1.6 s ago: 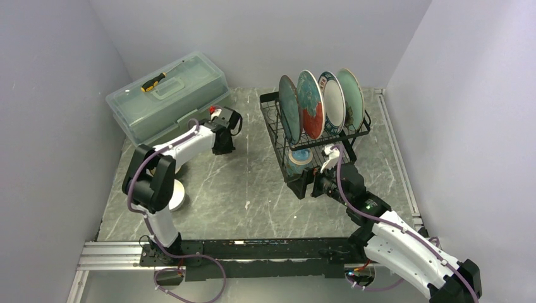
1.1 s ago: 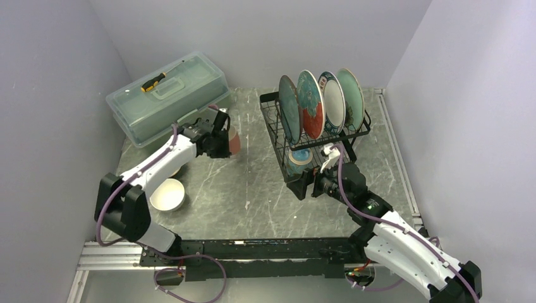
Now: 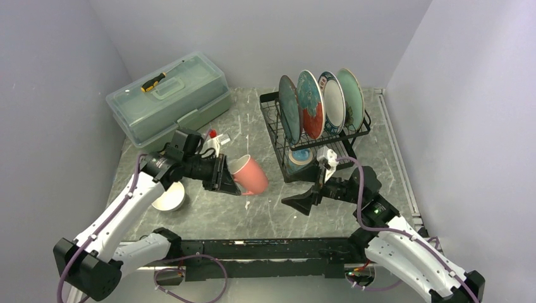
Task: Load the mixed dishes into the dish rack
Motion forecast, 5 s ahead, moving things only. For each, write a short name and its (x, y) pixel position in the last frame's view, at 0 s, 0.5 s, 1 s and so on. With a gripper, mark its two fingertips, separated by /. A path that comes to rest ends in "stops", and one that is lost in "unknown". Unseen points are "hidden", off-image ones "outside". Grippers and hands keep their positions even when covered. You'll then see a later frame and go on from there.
pink mug: (249, 175) (251, 176) (251, 180) (247, 190) (243, 196) stops
robot's left gripper: (238, 192)/(240, 192) (243, 197)/(243, 197) (239, 200)/(239, 199) (233, 208)/(232, 208) (227, 218)/(226, 218) stops
robot's right gripper: (282, 199)/(288, 176) (290, 207)/(291, 173) (288, 200)/(291, 165) (271, 210)/(270, 178) (257, 203)/(262, 177) (250, 210)/(254, 186) (241, 209)/(246, 188) (240, 206)/(245, 188) (239, 208)/(245, 189) stops

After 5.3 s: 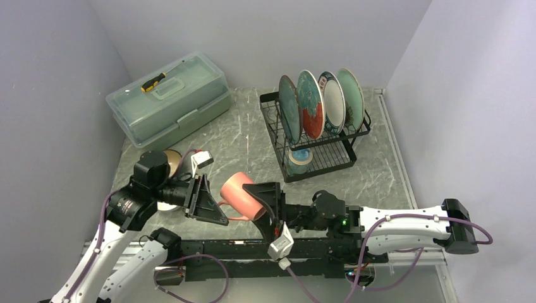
pink mug: (242, 198) (250, 192) (258, 190) (264, 200) (266, 205) (258, 203) (249, 201) stops
robot's left gripper: (228, 221)/(228, 219) (226, 223)/(227, 222) (225, 221)/(227, 221) (226, 214)/(231, 214) (226, 212)/(232, 212) (222, 214)/(230, 214) (222, 214)/(230, 214) stops
robot's right gripper: (240, 206)/(242, 188) (247, 198)/(250, 177) (257, 202)/(263, 177) (265, 212)/(272, 187) (261, 212)/(271, 191) (251, 211)/(263, 193) (243, 208)/(256, 191) (241, 206)/(254, 190) (233, 202)/(248, 183) (239, 199)/(255, 179) (254, 210)/(267, 189)

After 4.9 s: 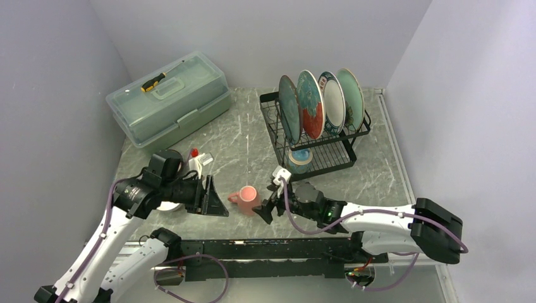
pink mug: (246, 201) (246, 201) (246, 200) (245, 199) (245, 199) (245, 199) (248, 195) (264, 198) (286, 197) (309, 185) (324, 172)
robot's right gripper: (252, 208)/(266, 188) (253, 214)/(264, 191) (246, 216)/(255, 193) (240, 211)/(249, 187) (238, 208)/(246, 186) (238, 208)/(245, 188) (241, 206)/(248, 184) (256, 208)/(265, 186) (279, 203)/(293, 186) (298, 188)/(318, 179) (315, 172)/(337, 168)

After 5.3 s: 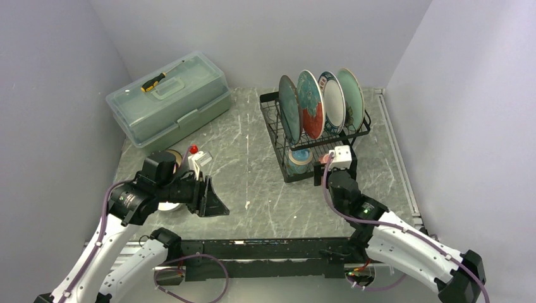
pink mug: (332, 164) (334, 157) (333, 153) (332, 151) (332, 150) (332, 148) stops
robot's right gripper: (319, 165)/(342, 163) (323, 158)/(345, 157) (322, 152)/(343, 151) (323, 147)/(343, 145) (321, 145)/(341, 144) (320, 147)/(340, 145) (321, 142)/(341, 144) (322, 137)/(341, 141) (323, 138)/(342, 144) (323, 137)/(341, 145) (323, 143)/(341, 152)

